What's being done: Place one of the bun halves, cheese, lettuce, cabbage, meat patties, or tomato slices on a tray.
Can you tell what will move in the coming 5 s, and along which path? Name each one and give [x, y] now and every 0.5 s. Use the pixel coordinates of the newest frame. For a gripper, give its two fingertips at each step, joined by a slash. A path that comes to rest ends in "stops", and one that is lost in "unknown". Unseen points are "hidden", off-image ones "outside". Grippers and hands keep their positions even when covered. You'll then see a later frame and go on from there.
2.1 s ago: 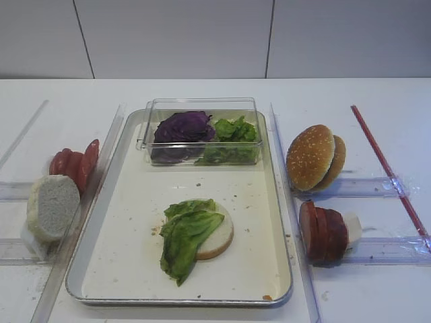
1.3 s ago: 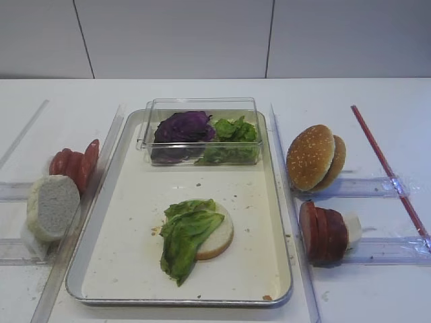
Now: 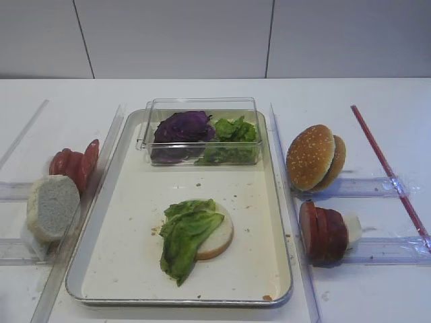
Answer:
robot's left gripper: outside outside [13, 117]/[53, 122] [67, 123]/[99, 128] [83, 142]/[108, 147] [86, 149]/[110, 155] [89, 157]/[112, 162] [87, 158]/[102, 162] [89, 159]/[98, 161] [91, 160]/[95, 161] [86, 160]/[90, 161]

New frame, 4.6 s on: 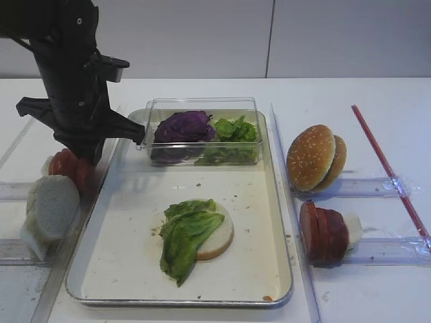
red tomato slice: [86, 168] [84, 167] [82, 164] [80, 158] [87, 141] [97, 134] [126, 155] [175, 168] [191, 182] [208, 195] [209, 198]
robot's left gripper: [90, 160]/[94, 161] [87, 160]/[91, 161] [86, 159]/[90, 160] [82, 148]/[86, 149] [92, 135]/[96, 136] [97, 126]/[102, 126] [127, 151]/[131, 150] [176, 163]/[179, 161] [195, 167]/[197, 164] [212, 195]/[215, 193] [209, 192]/[212, 190]

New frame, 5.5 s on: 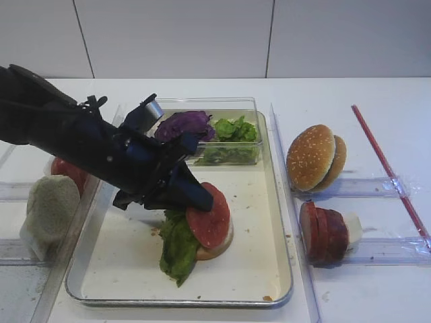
robot's left gripper: [208, 209]/[211, 208] [205, 209]/[208, 207] [195, 214]/[218, 202] [203, 185]/[226, 172] [192, 172]/[217, 163] [140, 159]/[169, 158] [90, 135]/[121, 142] [48, 102]/[82, 105] outside/[0, 116] outside outside

